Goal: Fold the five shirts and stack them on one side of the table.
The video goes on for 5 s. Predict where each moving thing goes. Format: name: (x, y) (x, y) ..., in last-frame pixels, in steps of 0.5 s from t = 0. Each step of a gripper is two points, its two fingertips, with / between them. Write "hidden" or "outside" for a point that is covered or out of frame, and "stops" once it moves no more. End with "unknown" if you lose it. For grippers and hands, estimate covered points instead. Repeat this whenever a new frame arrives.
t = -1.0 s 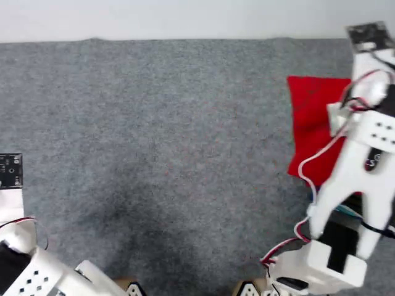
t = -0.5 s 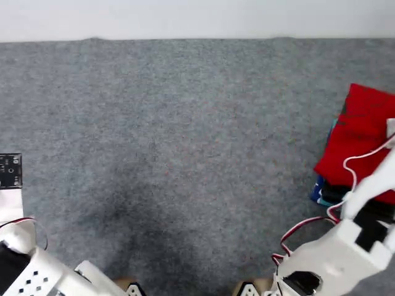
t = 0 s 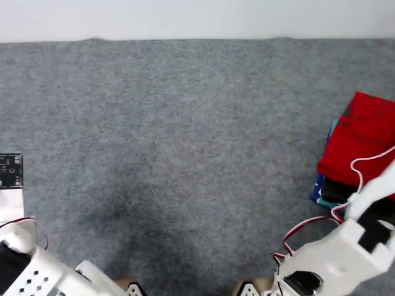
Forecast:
left gripper: (26, 227)/(19, 229) (27, 228)/(20, 230) (26, 226)/(18, 229) (26, 223)/(19, 225) (31, 209)/(24, 212) (57, 188)/(50, 191) (88, 187)/(81, 189) (107, 197)/(100, 199) (109, 200)/(101, 201) (110, 203)/(103, 204) (111, 207)/(104, 208)
right gripper: outside (366, 143)/(384, 149) (352, 156)/(367, 162) outside (380, 157)/(392, 163) (342, 166)/(351, 170) (306, 191)/(314, 193) (290, 212)/(297, 213) (288, 216)/(295, 218) (290, 218)/(298, 221) (293, 221)/(301, 223)

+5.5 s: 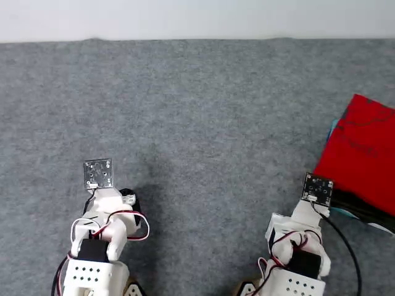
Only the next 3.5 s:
left gripper: (113, 210)/(106, 211) (111, 210)/(104, 211) (107, 210)/(100, 211) (104, 210)/(96, 212) stops

